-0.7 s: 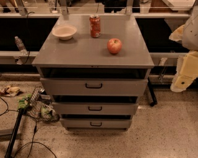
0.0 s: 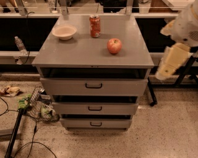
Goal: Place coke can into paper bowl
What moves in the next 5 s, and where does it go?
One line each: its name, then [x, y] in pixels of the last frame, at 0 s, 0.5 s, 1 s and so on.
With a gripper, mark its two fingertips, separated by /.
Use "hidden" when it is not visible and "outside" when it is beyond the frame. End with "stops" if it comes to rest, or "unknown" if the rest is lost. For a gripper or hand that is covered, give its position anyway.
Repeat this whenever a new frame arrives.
red coke can: [95, 26] [95, 26] [95, 26] [95, 26] [95, 26] [95, 26] [95, 26] [95, 26] [95, 26] [93, 25] [85, 20]
robot gripper: [160, 77]/[161, 32] [137, 62]/[144, 31] [114, 48]/[126, 30] [107, 36]/[120, 25] [101, 35]/[112, 26] [90, 37]/[102, 28] [84, 33]/[96, 25] [84, 29]/[95, 21] [87, 27]/[96, 21] [86, 25]/[92, 20] [78, 20]/[85, 16]

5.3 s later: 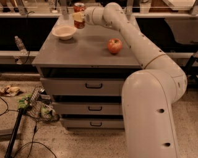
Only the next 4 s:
red coke can: [80, 16] [69, 14] [63, 15] [60, 18] [60, 24] [59, 26] [58, 27] stops
white paper bowl: [64, 32] [64, 32] [64, 32] [64, 32] [64, 32] [63, 32] [60, 34] stops
robot gripper: [73, 16]/[80, 12] [62, 15]/[69, 11] [56, 16]/[63, 12] [53, 19]/[60, 15] [53, 25]/[61, 19] [51, 27]/[59, 21] [49, 30]/[58, 22] [59, 27]/[67, 19] [68, 25]/[76, 15]

